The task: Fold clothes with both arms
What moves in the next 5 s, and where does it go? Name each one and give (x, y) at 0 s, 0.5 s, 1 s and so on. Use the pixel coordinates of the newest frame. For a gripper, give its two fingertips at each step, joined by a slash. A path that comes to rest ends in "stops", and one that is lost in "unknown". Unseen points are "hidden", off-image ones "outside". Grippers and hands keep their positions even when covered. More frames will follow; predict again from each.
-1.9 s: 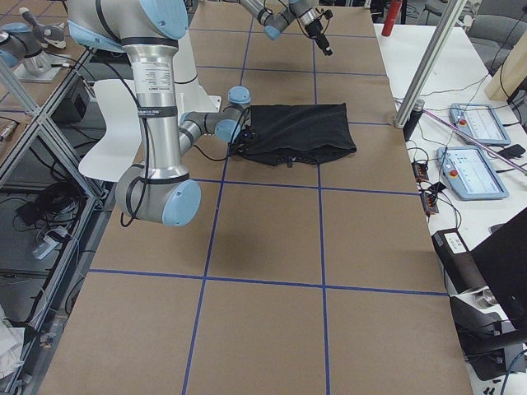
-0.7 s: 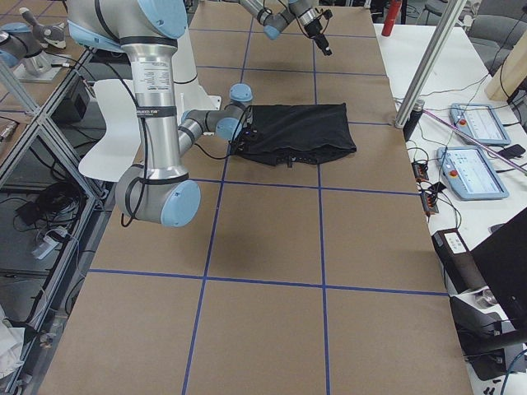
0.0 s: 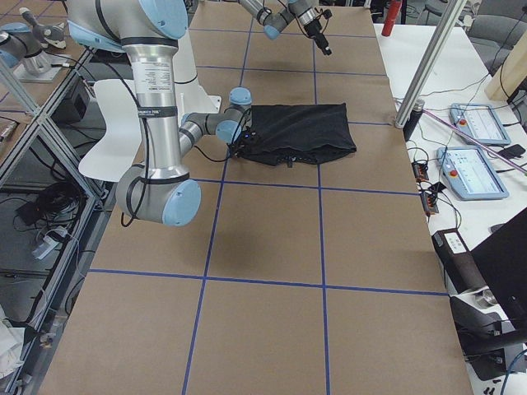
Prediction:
robot's left gripper: (326, 55)/(330, 55) (326, 55)/(329, 55) (325, 55)/(329, 55) (305, 69)/(310, 65) (261, 89)/(269, 85) (238, 97)/(245, 96) (235, 100)/(242, 99) (233, 105)/(239, 105) (233, 106)/(239, 106) (234, 107)/(238, 107) (237, 102)/(237, 102)
robot's right gripper: (249, 152)/(238, 157) (247, 154)/(239, 157) (244, 153)/(243, 154) (244, 151)/(243, 151) (244, 149)/(243, 150) stops

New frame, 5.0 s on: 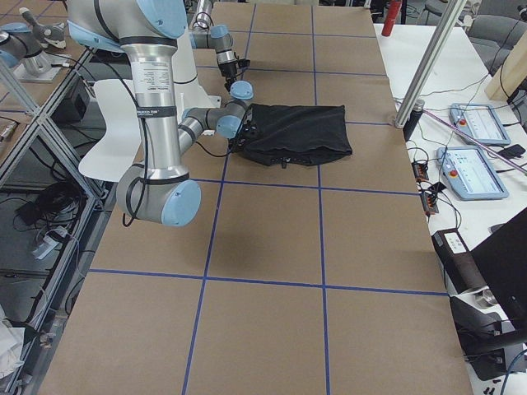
black garment: (291, 133) (299, 133) (306, 132) (314, 131) stops
robot's left gripper: (237, 102)/(237, 102) (240, 85)/(240, 85) (278, 77)/(278, 77) (320, 89)/(320, 89) (339, 92)/(346, 91) (344, 78)/(354, 77) (337, 49)/(339, 52) (326, 10)/(320, 19) outside/(307, 3) outside outside
robot's right gripper: (243, 146)/(242, 147) (249, 135)/(249, 136) (284, 131)/(283, 131) (324, 139)/(322, 140) (348, 141)/(338, 149) (353, 133)/(340, 145) (353, 156)/(349, 173) (347, 212)/(354, 234) (309, 242)/(315, 267) (293, 239)/(297, 264) (290, 235)/(294, 261)

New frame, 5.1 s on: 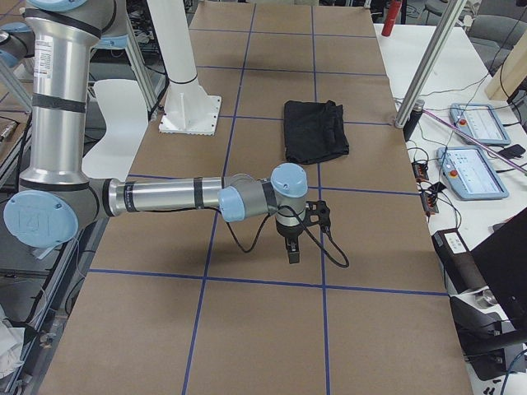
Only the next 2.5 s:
robot's left gripper: outside outside outside outside/(286, 0) outside outside
robot's right gripper: (289, 234)/(293, 260) (286, 234)/(288, 260) (284, 233)/(287, 259) (286, 229)/(288, 256) (282, 229)/(284, 255) (277, 235)/(280, 261)

